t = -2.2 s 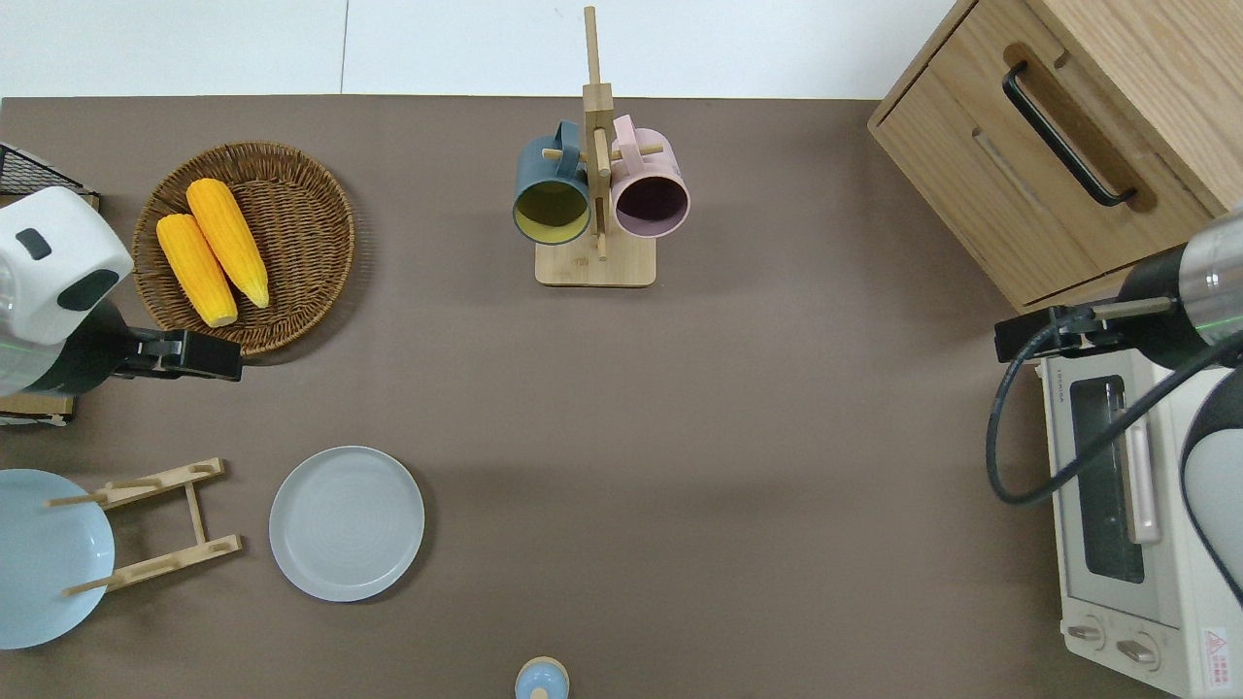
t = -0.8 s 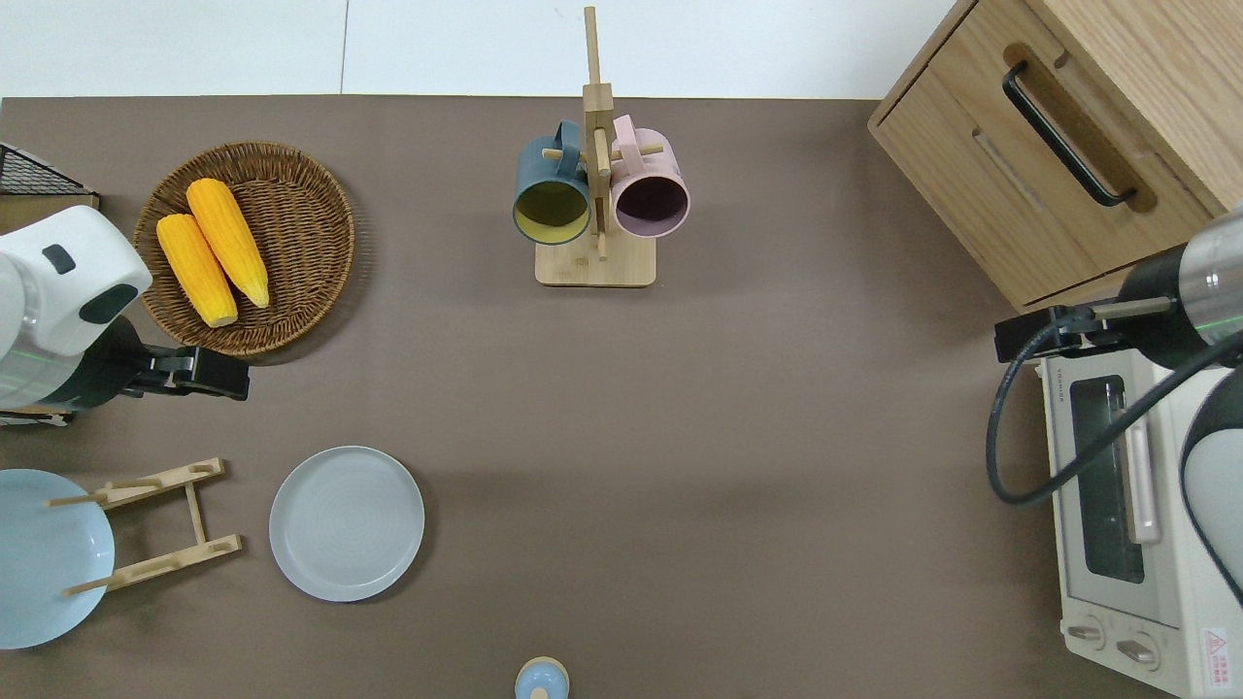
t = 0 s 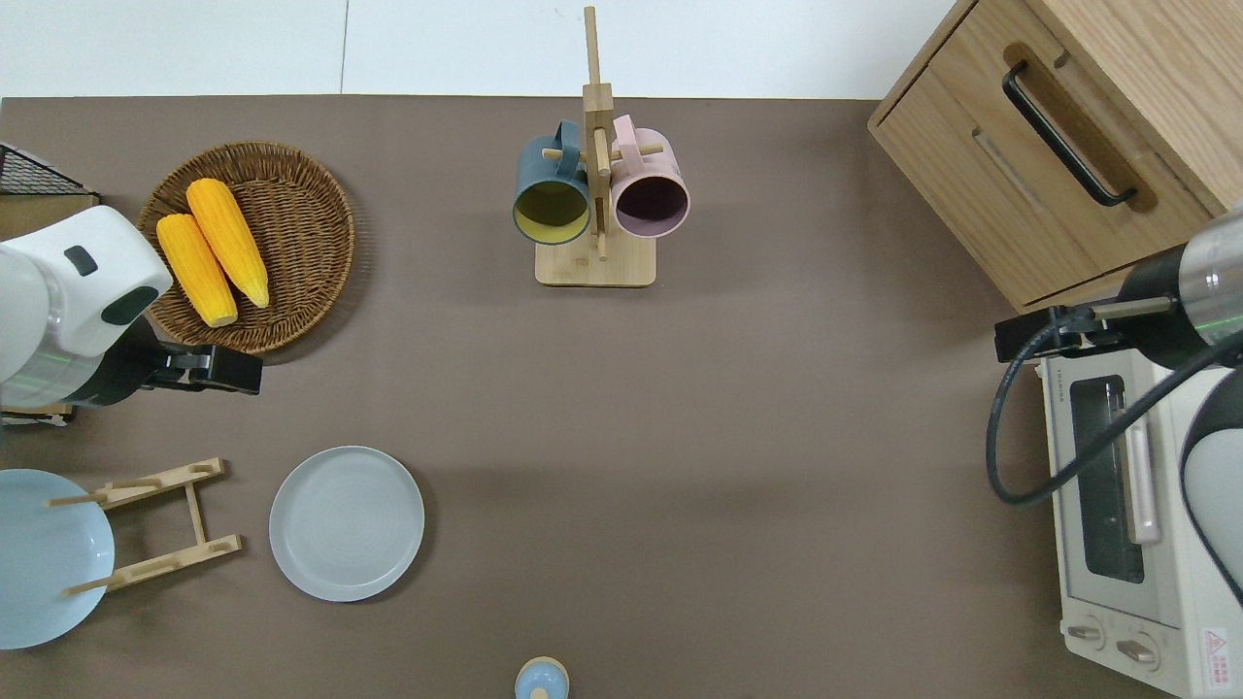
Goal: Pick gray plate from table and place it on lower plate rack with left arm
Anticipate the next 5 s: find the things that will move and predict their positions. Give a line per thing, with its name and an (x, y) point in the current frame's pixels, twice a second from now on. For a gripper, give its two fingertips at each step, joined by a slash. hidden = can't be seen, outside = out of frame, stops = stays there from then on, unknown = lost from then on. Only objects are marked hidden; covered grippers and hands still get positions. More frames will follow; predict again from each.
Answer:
robot's left gripper: (257, 384)/(160, 380) (279, 368)/(189, 368) (301, 395)/(217, 392) (291, 454)/(217, 438) (302, 479)/(231, 459) (315, 492)/(247, 471) (328, 499)/(262, 478) (333, 498)/(269, 477) (334, 498)/(271, 478) (313, 487)/(296, 482) (308, 487)/(302, 485)

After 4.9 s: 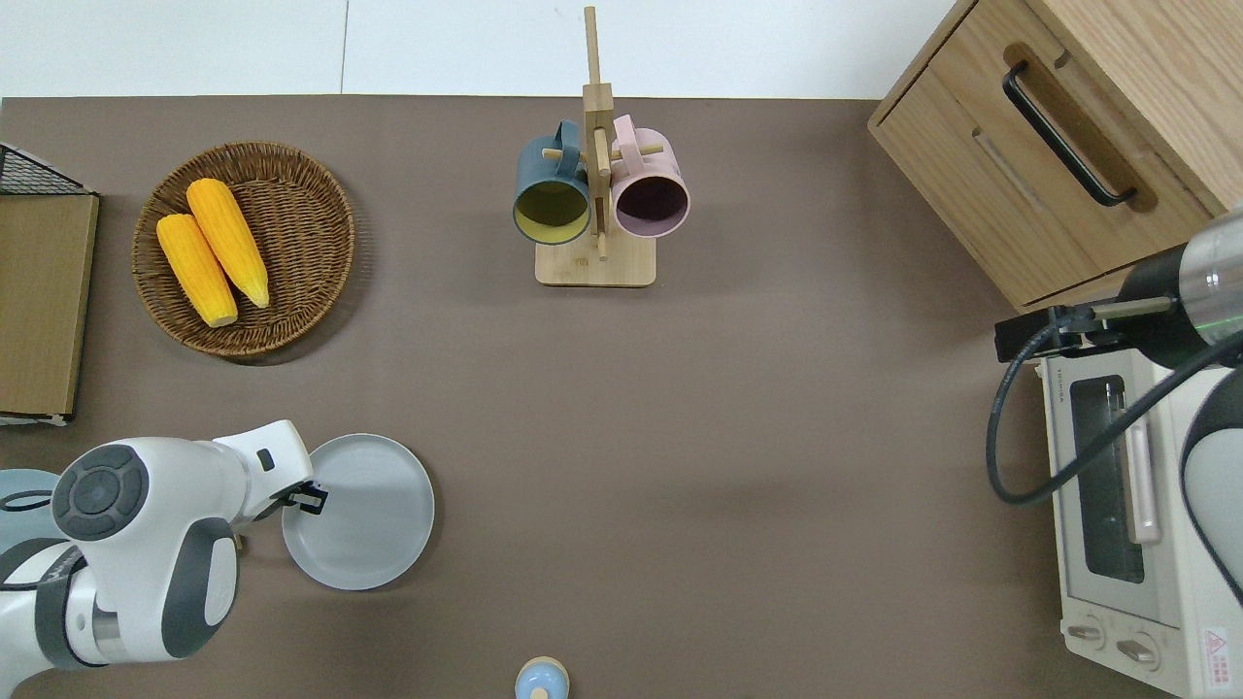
gray plate: (357, 511) (357, 511) (325, 515) (291, 520) (243, 524) (187, 532) (161, 536) (150, 538) hidden hidden hidden
robot's left gripper: (308, 487)/(302, 485) (304, 487)/(298, 485) (274, 487)/(269, 485) (232, 498)/(227, 496) (168, 503)/(163, 502) (101, 523)/(94, 522) (77, 541)/(69, 541) (37, 557)/(28, 559) (19, 567)/(10, 570) (19, 574)/(10, 576) (48, 567)/(40, 569)

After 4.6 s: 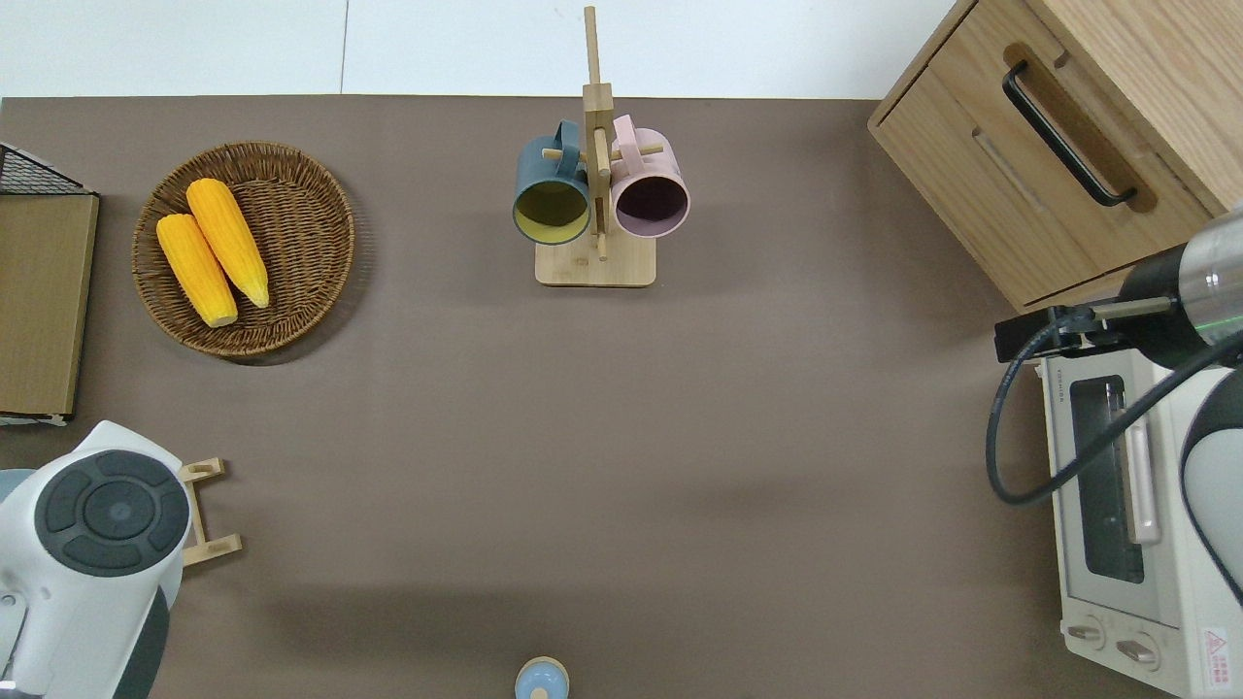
robot's left gripper: (22, 573)/(14, 576) (50, 565)/(42, 568) (60, 560)/(53, 562) (82, 544)/(75, 546) (92, 535)/(60, 543) (132, 522)/(23, 551) (149, 499)/(38, 528) (226, 448)/(116, 475) (337, 425)/(238, 451) (357, 409)/(257, 419) (359, 390)/(261, 385)

